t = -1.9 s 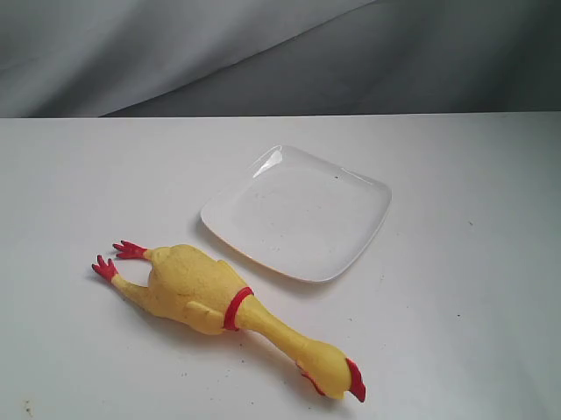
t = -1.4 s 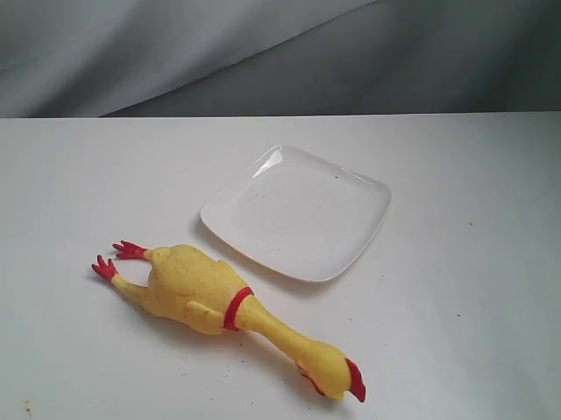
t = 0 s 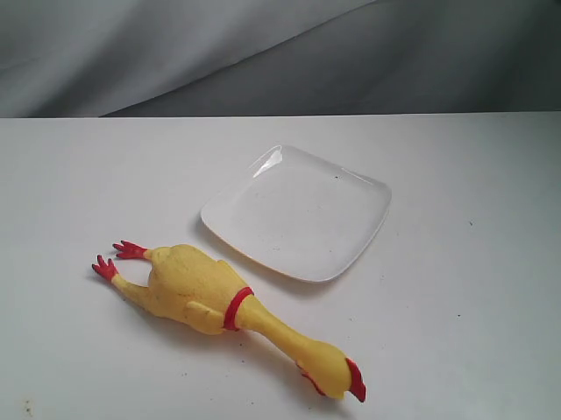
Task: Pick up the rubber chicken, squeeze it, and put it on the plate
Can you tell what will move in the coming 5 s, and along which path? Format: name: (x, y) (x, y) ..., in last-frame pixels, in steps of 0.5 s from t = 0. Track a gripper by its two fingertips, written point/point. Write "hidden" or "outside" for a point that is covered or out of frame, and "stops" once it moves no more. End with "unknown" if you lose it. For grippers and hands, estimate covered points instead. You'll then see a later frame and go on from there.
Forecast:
yellow rubber chicken: (224, 310) (224, 310) (224, 310) (224, 310) (224, 310) (224, 310) (222, 310) (225, 228) (233, 222) (241, 242) (251, 249)
robot's right gripper: outside (466, 50)/(466, 50) (559, 3)/(559, 3) (445, 85)/(445, 85) (279, 256)/(302, 207) (249, 339)/(272, 294) (261, 336)/(266, 326) (268, 244)/(272, 234) (334, 228)/(339, 217) (322, 270)/(327, 260) (325, 283)/(330, 273)

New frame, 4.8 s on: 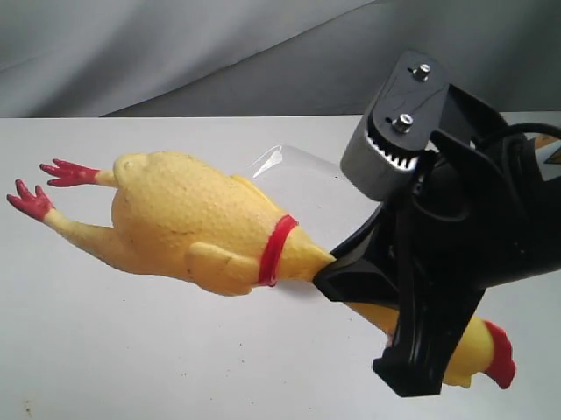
yellow rubber chicken: (245, 254) (259, 241) (280, 230) (280, 228) (279, 244) (278, 256) (277, 259) (288, 267) (288, 268) (282, 265) (276, 262)
robot's left gripper: outside (26, 134)/(73, 258) (21, 60)/(52, 147) (97, 140)/(126, 241) (192, 195)/(176, 281) (191, 190)/(183, 268) (194, 178)/(189, 254) (212, 212)/(205, 251) (207, 184)/(195, 259) (180, 140)/(189, 233) (202, 177)/(203, 237)
robot's right gripper: (324, 284)/(328, 274) (326, 273)/(331, 264) (336, 259)/(341, 252) (326, 259)/(331, 252) (315, 283)/(320, 276) (304, 298)/(307, 291) (300, 305)/(303, 298) (306, 315)/(309, 307) (303, 309)/(306, 303) (298, 303)/(301, 297) (303, 309)/(305, 303)

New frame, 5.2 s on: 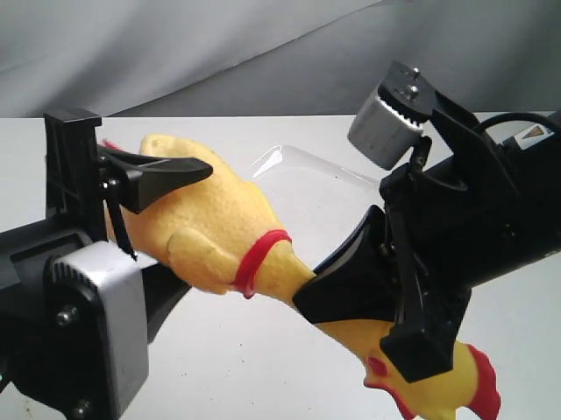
yellow rubber chicken: (273, 261) (267, 269) (260, 278) (259, 265) (264, 271) (263, 269) (273, 254) (273, 246) (289, 209) (307, 178) (309, 196)
robot's left gripper: (205, 169)/(206, 249) (207, 174)/(209, 246) (205, 190)/(211, 261) (205, 187)/(208, 268) (202, 193)/(207, 273) (196, 215)/(201, 274) (189, 186)/(197, 277) (192, 203)/(194, 257) (51, 49)/(114, 144) (33, 91)/(33, 92) (38, 102)/(38, 102)
robot's right gripper: (302, 308)/(305, 301) (299, 305)/(302, 298) (300, 306)/(303, 300) (300, 298)/(303, 292) (307, 292)/(310, 287) (307, 290)/(311, 284) (306, 278)/(309, 272) (307, 279)/(311, 274) (314, 170)/(318, 166) (325, 211)/(328, 209) (361, 125)/(374, 116)

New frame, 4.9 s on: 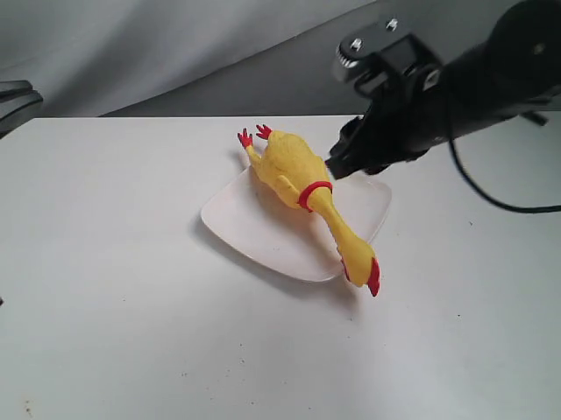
robot's left gripper: (38, 102)/(38, 102) (38, 102)/(38, 102) (38, 102)/(38, 102) (38, 102)/(38, 102) (39, 102)/(39, 102) (39, 102)/(39, 102) (39, 102)/(39, 102) (39, 102)/(39, 102) (39, 102)/(39, 102) outside outside
robot's right gripper: (336, 160)/(365, 141) outside outside outside outside outside outside stops

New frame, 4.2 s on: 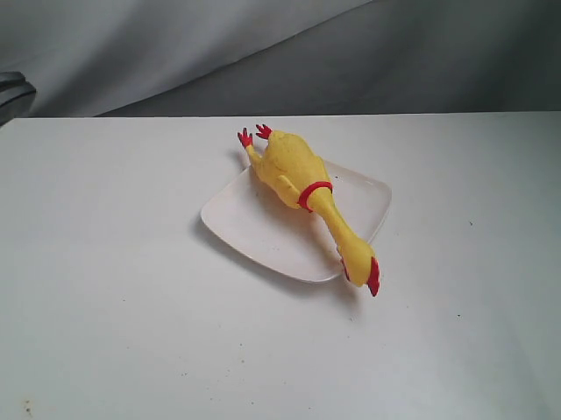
robot's left gripper: (25, 89)/(25, 90) outside outside outside outside outside outside outside outside outside outside

